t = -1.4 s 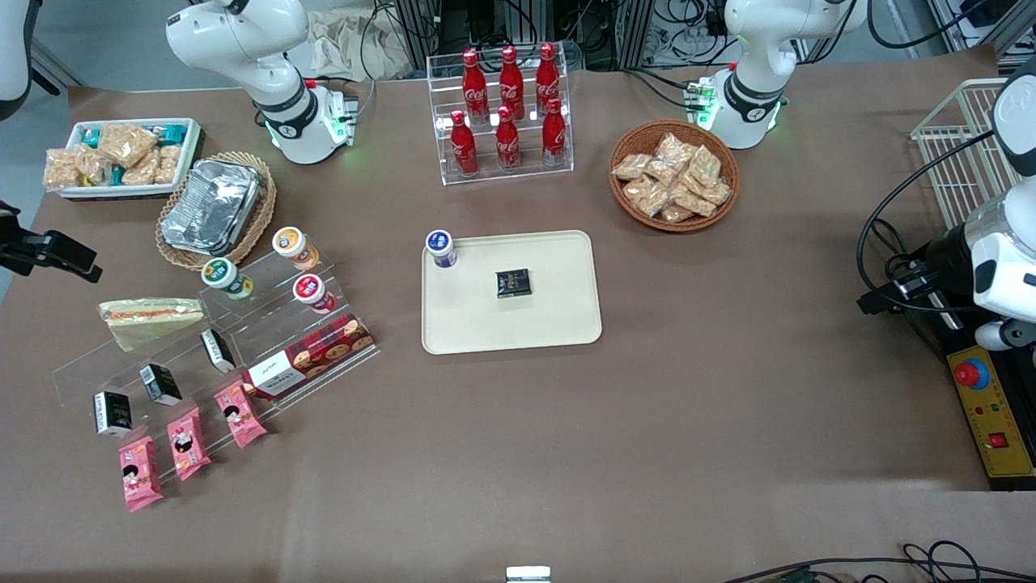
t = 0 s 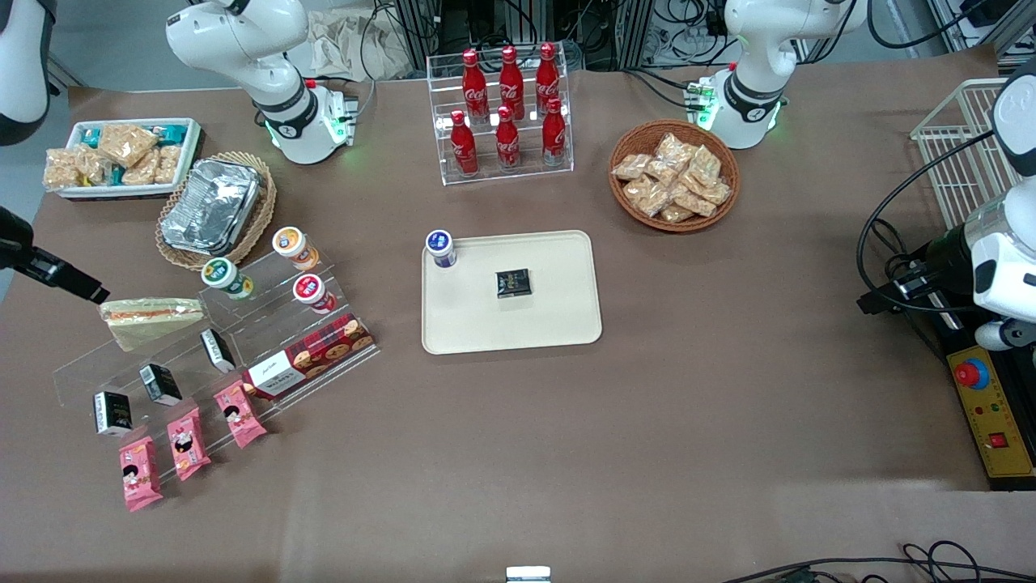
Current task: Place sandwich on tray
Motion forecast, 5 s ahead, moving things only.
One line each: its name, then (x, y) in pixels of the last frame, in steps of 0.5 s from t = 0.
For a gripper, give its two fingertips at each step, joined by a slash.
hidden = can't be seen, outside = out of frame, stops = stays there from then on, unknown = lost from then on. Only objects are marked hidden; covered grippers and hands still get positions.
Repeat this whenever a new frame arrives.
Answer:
wrapped triangular sandwich: (147, 319) (147, 319) (147, 319) (147, 319) (147, 316) (144, 317) (117, 329) (122, 352) (188, 360) (296, 343) (404, 326)
gripper: (57, 275)/(105, 299) (75, 279)/(99, 316) (104, 288)/(120, 328) (122, 290)/(136, 331) (122, 300)/(130, 327) (125, 315)/(128, 324) (95, 329)/(100, 336) (74, 355)/(84, 357) (164, 371)/(176, 369) (298, 347)/(308, 340) (394, 318)/(401, 310)

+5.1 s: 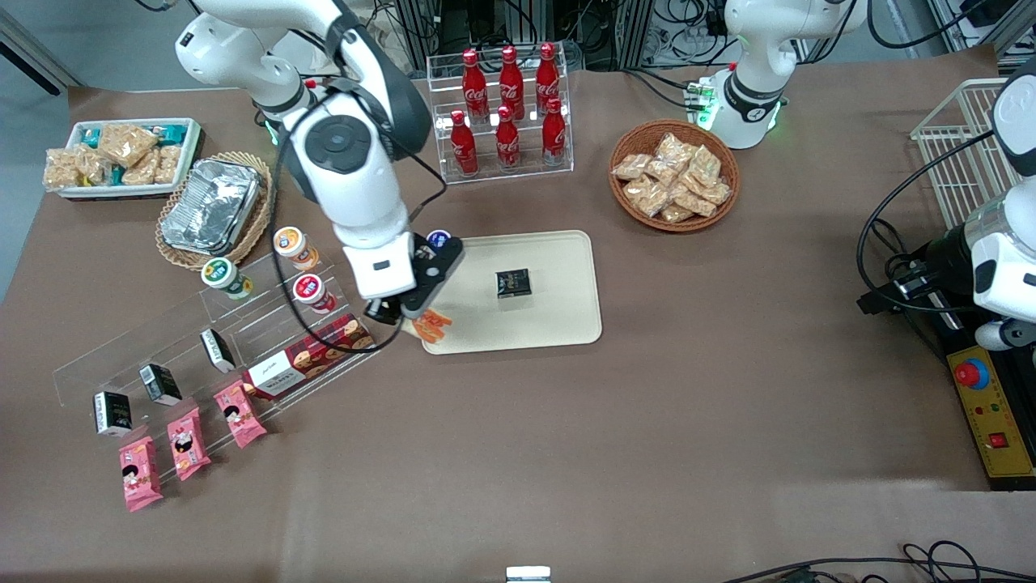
wrapped triangular sandwich: (426, 322) (449, 319) (473, 315) (491, 315) stops
gripper: (406, 316)/(412, 308) (437, 330)/(441, 321) (482, 319)/(483, 311) (496, 320)/(497, 313) (505, 325)/(506, 311) (509, 336)/(512, 299) (441, 334)/(454, 290) (316, 300)/(349, 254) (239, 240)/(292, 209) (154, 235)/(216, 217) (71, 236)/(136, 229)

